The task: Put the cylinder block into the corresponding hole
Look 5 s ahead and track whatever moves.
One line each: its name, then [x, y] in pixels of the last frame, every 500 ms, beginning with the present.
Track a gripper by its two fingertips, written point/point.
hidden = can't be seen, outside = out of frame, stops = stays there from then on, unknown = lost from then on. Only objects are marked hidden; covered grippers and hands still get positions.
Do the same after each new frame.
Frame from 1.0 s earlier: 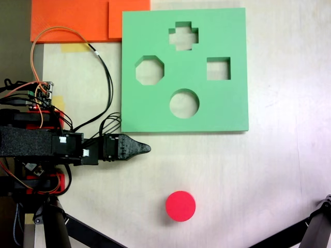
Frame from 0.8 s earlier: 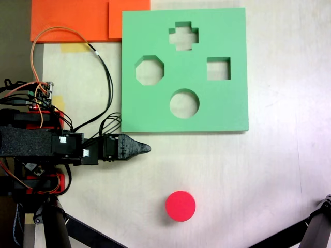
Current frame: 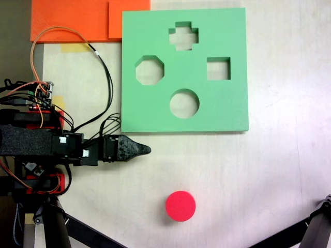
red cylinder block: [180, 206] [180, 206] [180, 206] [181, 206] [186, 204] [193, 200] [192, 178] [187, 127] [184, 101] [186, 100] [187, 99]
gripper: [149, 151]/[128, 151] [154, 172]/[150, 155] [158, 197]/[157, 168] [184, 211]/[186, 181] [195, 215]/[195, 186] [201, 210]/[200, 187] [202, 205]/[200, 184] [203, 137]/[197, 120] [196, 103]/[182, 92] [198, 102]/[182, 92] [201, 101]/[184, 92]

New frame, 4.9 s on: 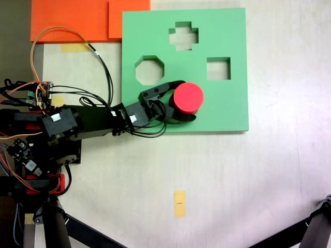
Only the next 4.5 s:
gripper: [200, 101]/[183, 92] [198, 107]/[176, 97] [176, 131]/[160, 117] [162, 152]/[146, 151] [151, 149]/[133, 149] [146, 149]/[125, 149] stops

